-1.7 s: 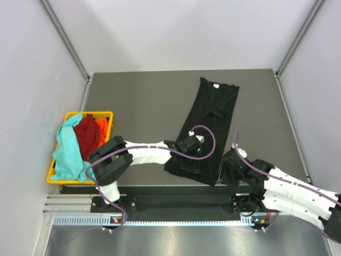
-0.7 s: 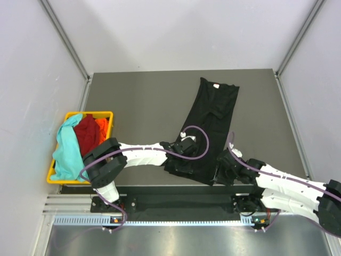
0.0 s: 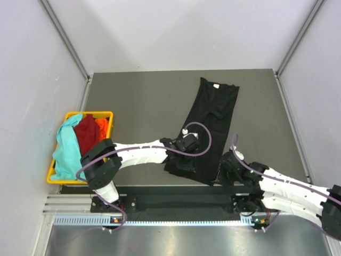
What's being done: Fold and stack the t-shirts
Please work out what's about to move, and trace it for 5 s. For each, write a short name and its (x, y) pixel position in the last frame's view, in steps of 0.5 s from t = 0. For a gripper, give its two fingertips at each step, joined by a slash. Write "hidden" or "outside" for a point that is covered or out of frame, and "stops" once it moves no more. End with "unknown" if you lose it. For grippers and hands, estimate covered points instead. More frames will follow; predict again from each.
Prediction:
black t-shirt: (205, 134) (205, 134) (205, 134) (205, 134) (205, 133) (206, 129) (209, 121) (210, 115) stops
robot's left gripper: (191, 170)/(195, 171) (178, 161)/(183, 162) (164, 169)/(169, 169) (163, 170)/(169, 170) (169, 170)/(169, 170) (180, 156)/(180, 156) (189, 126)/(189, 126) (189, 111)/(189, 111) (196, 102)/(196, 102) (196, 107)/(196, 107) (191, 101)/(194, 101)
robot's right gripper: (213, 180)/(214, 180) (214, 180)/(214, 180) (215, 180)/(215, 180) (215, 180)/(215, 180) (215, 180)/(215, 180) (215, 169)/(215, 169) (225, 146)/(225, 146) (229, 127)/(229, 127) (233, 120)/(233, 120) (232, 120)/(232, 120) (230, 110)/(233, 111)

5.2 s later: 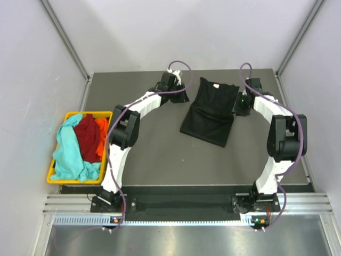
black t-shirt: (210, 113) (210, 113) (209, 114) (208, 116) (206, 119) (198, 132) stops
robot's left gripper: (186, 101)/(189, 101) (183, 115)/(187, 114) (179, 127)/(183, 126) (182, 131)/(182, 131) (178, 141)/(178, 141) (176, 161)/(176, 161) (172, 134)/(176, 133) (173, 131)/(176, 131) (173, 134)/(176, 134) (176, 131)/(176, 131) (175, 129)/(175, 129)
robot's right gripper: (233, 113)/(236, 114) (230, 121)/(234, 123) (225, 141)/(231, 144) (224, 145)/(229, 148) (228, 144)/(234, 146) (226, 154)/(231, 156) (222, 145)/(228, 147) (219, 139)/(225, 141) (218, 139)/(223, 141) stops

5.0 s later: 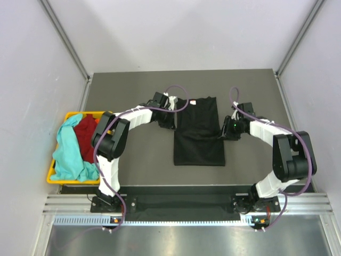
robot's left gripper: (175, 129)/(175, 129) (175, 128)/(175, 128) (175, 127)/(175, 127) (174, 126)/(174, 126) (171, 124)/(173, 124) (165, 134)/(170, 133) (174, 157)/(180, 155) (173, 161)/(178, 159) (177, 160)/(177, 160) (179, 161)/(179, 161) (184, 164)/(184, 164)
robot's right gripper: (218, 137)/(223, 138) (220, 134)/(223, 135) (221, 133)/(221, 133) (222, 129)/(222, 129) (219, 126)/(224, 128) (224, 142)/(230, 146) (222, 158)/(227, 164) (221, 157)/(225, 162) (224, 161)/(224, 161) (228, 158)/(228, 158) (236, 157)/(236, 157)

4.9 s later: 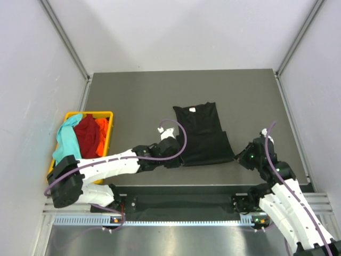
black t-shirt: (202, 135) (202, 133) (201, 128) (198, 123) (197, 119) (197, 118) (197, 118) (197, 118) (197, 119) stops
robot's left gripper: (183, 163)/(183, 163) (186, 157)/(186, 157) (178, 120)/(178, 120) (174, 106)/(174, 106) (178, 101)/(178, 101) (173, 101)/(174, 101) (168, 108)/(171, 106) (174, 119)/(177, 118) (171, 126)/(174, 125) (175, 125)/(175, 125) (175, 130)/(175, 130)
robot's right gripper: (235, 157)/(235, 157) (237, 151)/(237, 151) (226, 117)/(226, 117) (214, 103)/(214, 103) (216, 99)/(216, 99) (212, 99)/(214, 100) (214, 106)/(221, 108) (214, 121)/(219, 122) (214, 127)/(217, 128) stops

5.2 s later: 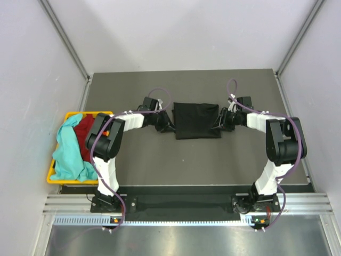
black t-shirt: (197, 121) (197, 121) (197, 121) (197, 121) (197, 121) (197, 121) (197, 121) (197, 121) (196, 119) (186, 111) (164, 99)
robot's left gripper: (175, 130)/(176, 129) (170, 116)/(173, 115) (182, 108)/(183, 108) (179, 107)/(180, 106) (177, 105)/(179, 105) (170, 112)/(176, 109) (172, 125)/(178, 122) (175, 122)/(180, 119) (179, 120)/(179, 120) (173, 105)/(173, 105) (145, 94)/(145, 94)
robot's right gripper: (212, 127)/(216, 129) (217, 118)/(221, 120) (215, 108)/(217, 108) (213, 105)/(215, 105) (215, 101)/(220, 103) (214, 115)/(222, 116) (214, 117)/(221, 119) (214, 120)/(222, 121) (215, 118)/(222, 120) stops

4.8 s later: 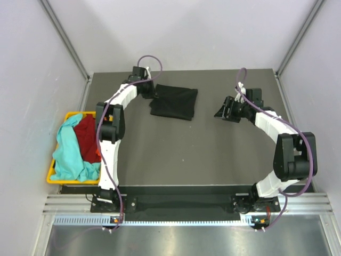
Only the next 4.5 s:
black t-shirt: (174, 102) (144, 93) (120, 88) (116, 87) (111, 86) (107, 85) stops
robot's left gripper: (157, 97)/(157, 97) (127, 92)/(127, 92) (104, 86)/(104, 86) (99, 87)/(99, 87) (92, 84)/(92, 84) (87, 86)/(101, 83) (108, 57)/(126, 54) (160, 122)/(174, 124) (160, 127)/(173, 130) (160, 125)/(172, 127)
robot's right gripper: (215, 116)/(222, 118) (214, 116)/(222, 118) (214, 115)/(221, 117) (213, 115)/(220, 117) (213, 113)/(220, 116) (214, 114)/(221, 117) (219, 108)/(232, 111) (226, 121)/(241, 122) (226, 127)/(241, 130) (225, 128)/(240, 130)

